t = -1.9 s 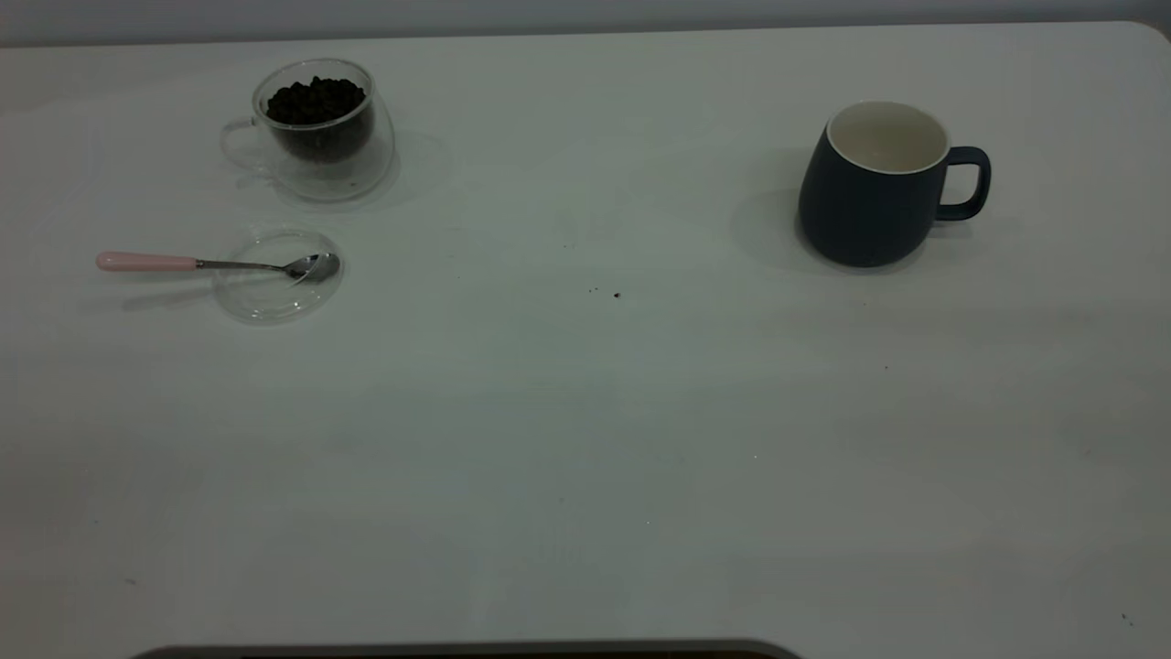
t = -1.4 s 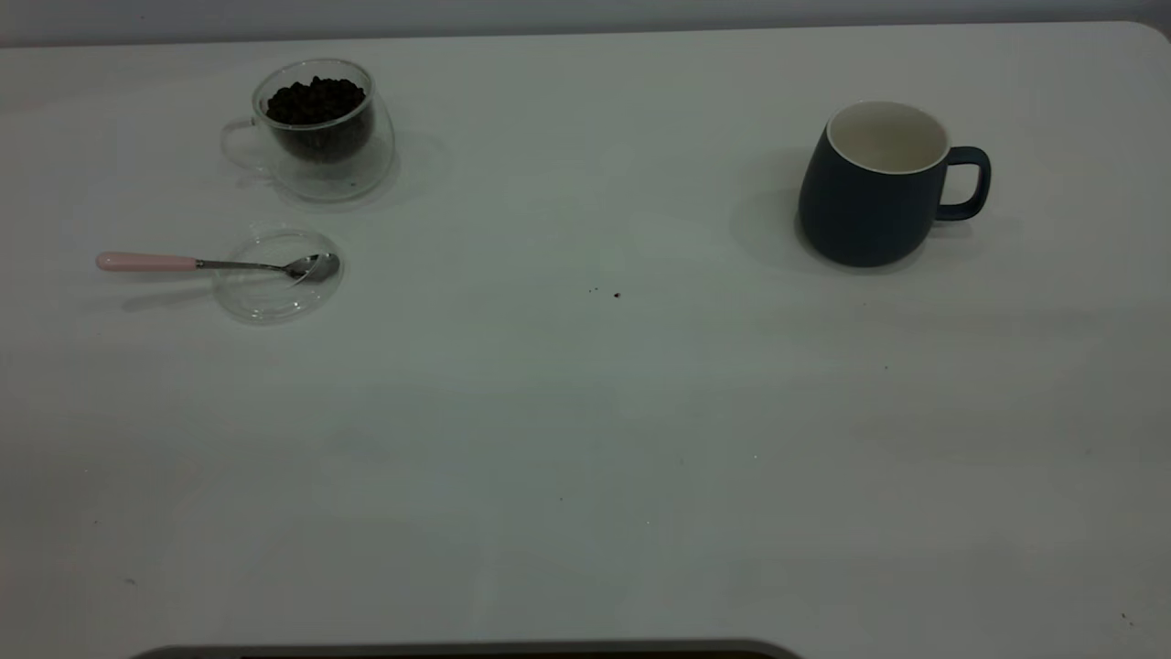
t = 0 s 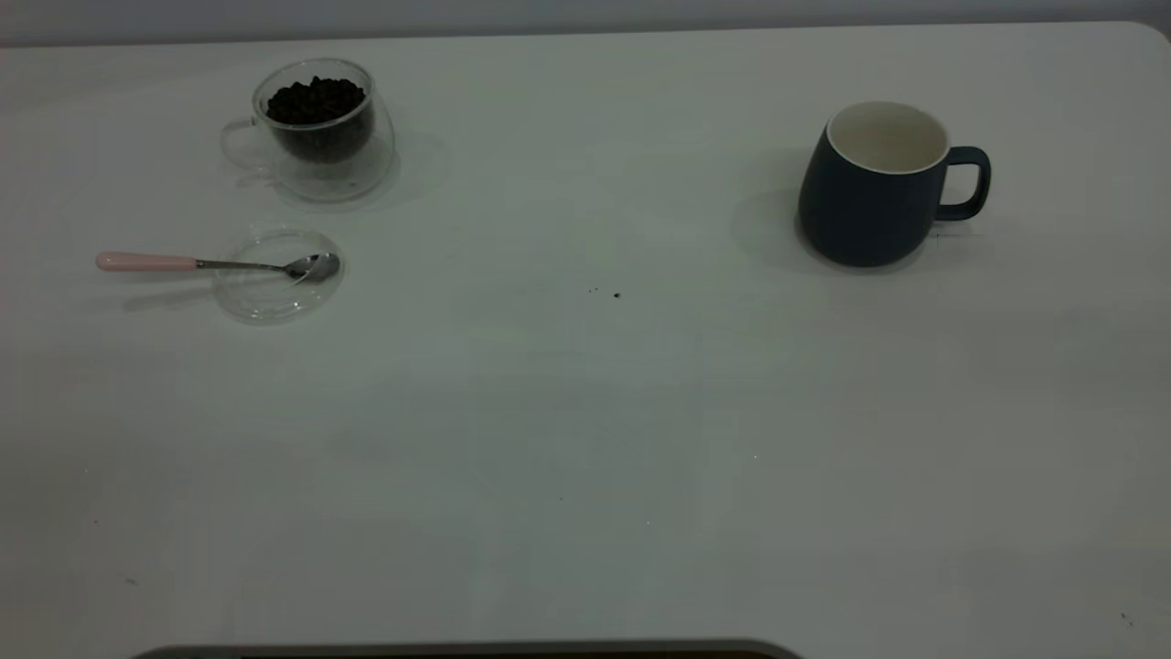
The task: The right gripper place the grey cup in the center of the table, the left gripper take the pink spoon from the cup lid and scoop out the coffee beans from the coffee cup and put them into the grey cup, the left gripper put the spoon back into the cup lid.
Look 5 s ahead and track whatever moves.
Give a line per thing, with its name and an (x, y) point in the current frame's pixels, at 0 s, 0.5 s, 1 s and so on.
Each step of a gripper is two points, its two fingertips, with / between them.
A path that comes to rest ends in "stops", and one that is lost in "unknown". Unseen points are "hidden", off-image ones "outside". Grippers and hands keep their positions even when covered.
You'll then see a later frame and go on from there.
dark grey cup: (886, 185) (886, 185) (886, 185) (882, 185) (866, 185) (788, 193) (666, 206) (624, 207) stops
robot's right gripper: outside outside (1162, 156)/outside (1052, 185)/(1095, 125) (952, 206)/(974, 144) (843, 215)/(862, 154) (668, 202)/(701, 145) outside outside outside outside

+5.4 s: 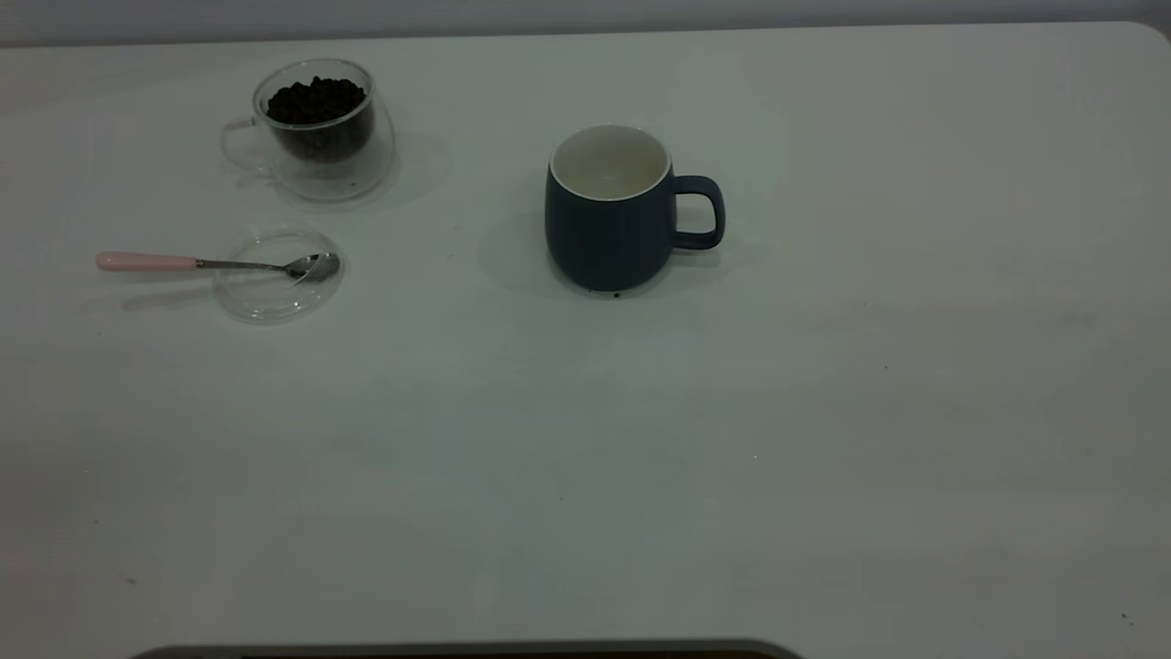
robot's left gripper: outside outside outside outside outside (2, 37)/outside outside outside/(9, 220) (65, 284)/(89, 246) (146, 286)/(167, 248) (159, 268)/(164, 259)

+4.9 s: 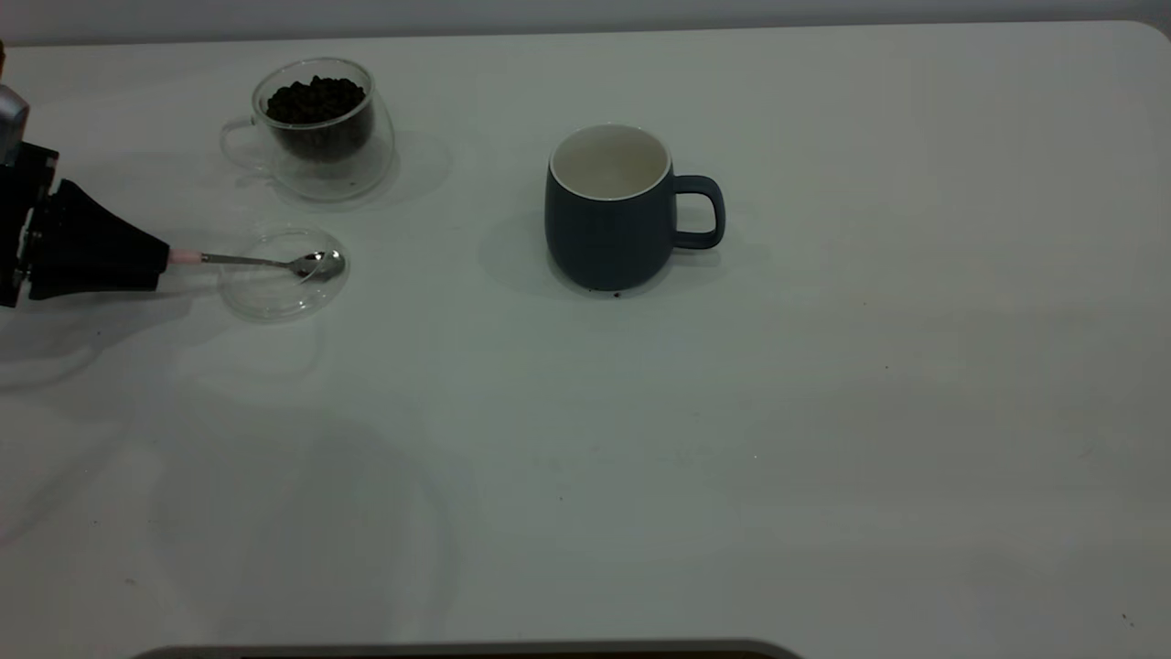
pink-handled spoon: (223, 260) (214, 249) (157, 202) (154, 74) (203, 47) (228, 76) (238, 88) (229, 87) (225, 93) (229, 103) (229, 89)
robot's left gripper: (156, 272)/(163, 260) (145, 259)/(149, 252) (76, 209)/(79, 202) (72, 45)/(76, 42) (149, 29)/(157, 31) (176, 67)/(184, 68) (187, 84)/(195, 82) (192, 83)/(200, 77) (158, 81)/(164, 74) (189, 107)/(193, 98) (164, 94)/(168, 84)

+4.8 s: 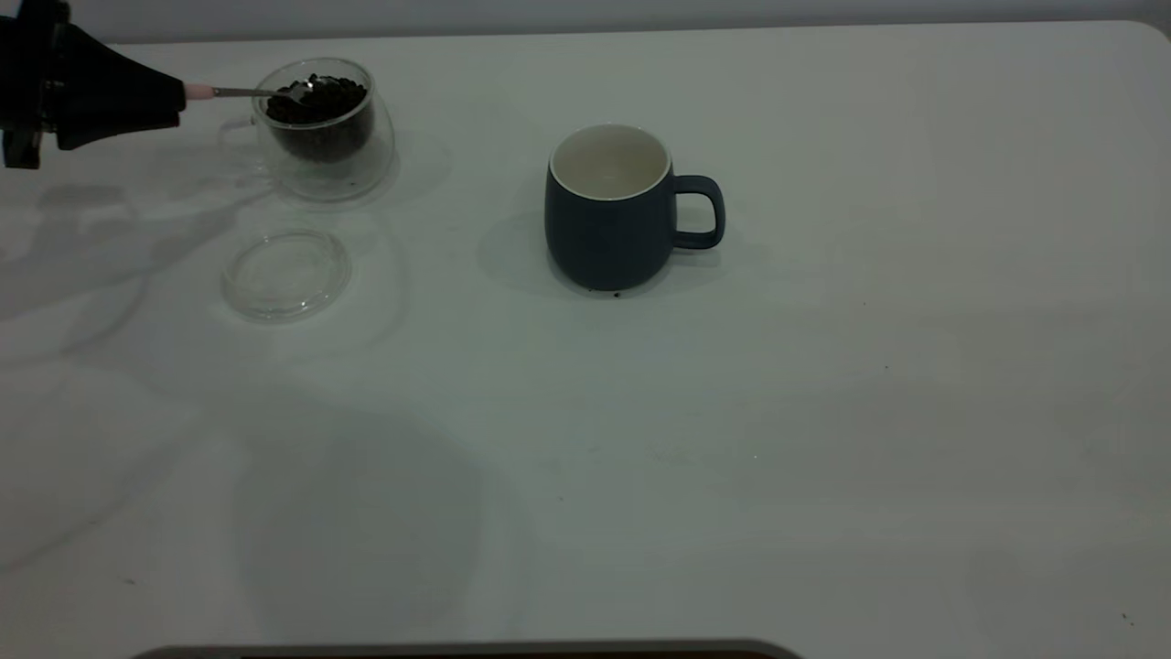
pink-handled spoon: (227, 93) (232, 83) (237, 72) (322, 72) (455, 85) (520, 110) (518, 97) (503, 67) (447, 52) (200, 116) (150, 211)
robot's left gripper: (179, 100)/(183, 90) (171, 104)/(173, 93) (183, 94)/(183, 81) (265, 95)/(265, 82) (417, 103)/(419, 89) (488, 132)/(492, 120) (485, 132)/(489, 130) (490, 126)/(493, 122) (372, 43)/(373, 34) (91, 130)/(92, 119) (68, 237)/(69, 225)

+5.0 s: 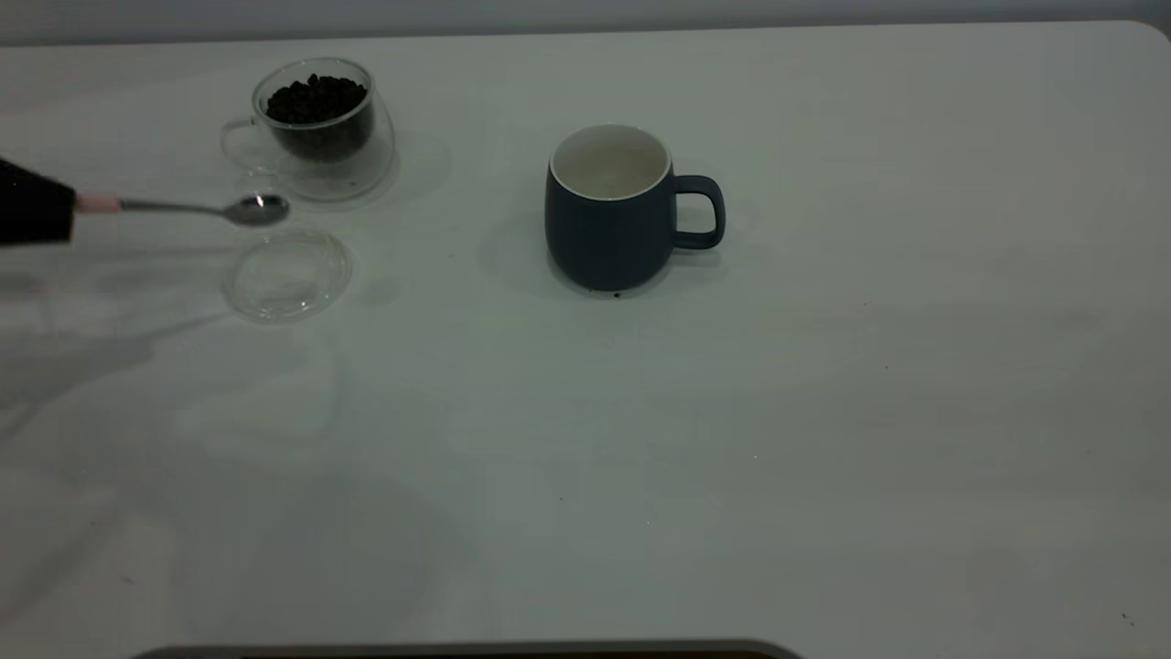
pink-handled spoon: (150, 207) (157, 251) (187, 262) (236, 265) stops
robot's left gripper: (63, 228)/(64, 216) (79, 269)/(83, 258) (117, 283)/(120, 272) (175, 289)/(179, 279) (179, 282)/(183, 270) (161, 309)/(186, 264) (30, 113)/(68, 77) outside outside outside outside

